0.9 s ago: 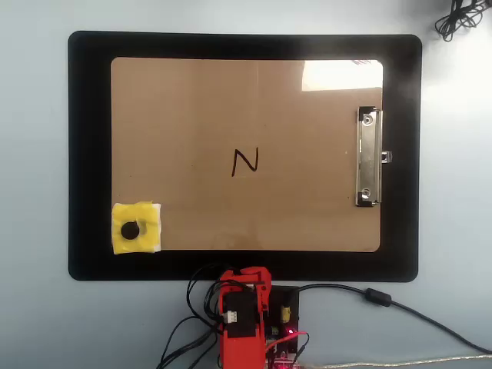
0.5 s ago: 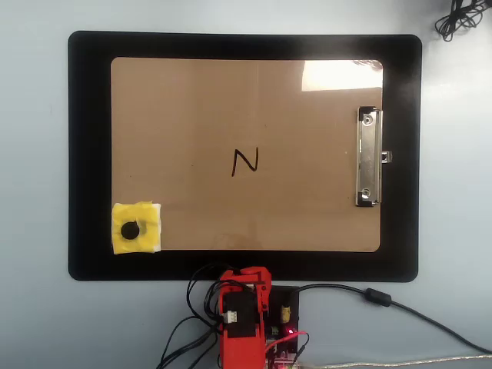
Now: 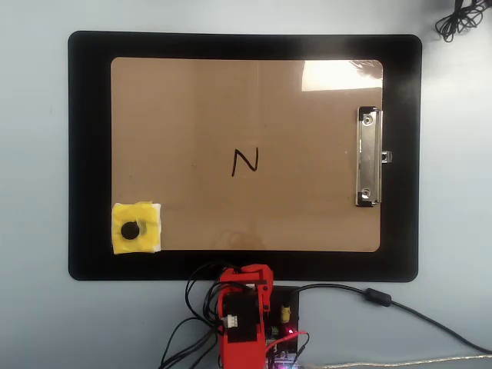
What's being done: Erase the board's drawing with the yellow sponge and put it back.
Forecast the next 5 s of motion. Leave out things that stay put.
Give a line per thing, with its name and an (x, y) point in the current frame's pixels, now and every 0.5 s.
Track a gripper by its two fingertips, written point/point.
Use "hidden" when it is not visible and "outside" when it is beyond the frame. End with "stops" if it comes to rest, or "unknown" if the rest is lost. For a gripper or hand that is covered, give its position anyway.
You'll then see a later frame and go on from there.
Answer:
yellow sponge with black knob: (136, 228) (136, 228) (136, 228) (136, 228) (183, 214) (243, 196) (255, 160) (254, 163) (245, 184) (226, 181) (234, 204)
red robot gripper: (233, 271)/(244, 270) (144, 230)/(175, 210) (133, 231)/(157, 212) (121, 231)/(139, 213) (169, 211)/(187, 200) (231, 186)/(252, 184) (245, 146)/(265, 146) (244, 148)/(264, 148) (236, 170)/(255, 169) (216, 168)/(235, 166) (227, 184)/(241, 184)

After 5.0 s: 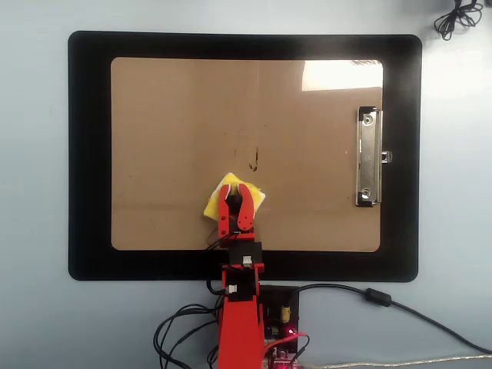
yellow sponge with black knob: (234, 204) (268, 152) (261, 149) (249, 146) (215, 160) (167, 198) (139, 218) stops
red robot gripper: (227, 184)/(241, 184) (264, 131)/(279, 133) (256, 130)/(270, 131) (242, 127)/(256, 127) (204, 142)/(219, 139) (150, 183)/(164, 175) (114, 205)/(130, 193) (131, 215)/(149, 203) (192, 246)/(206, 240) (229, 270)/(241, 268) (233, 274)/(244, 272)

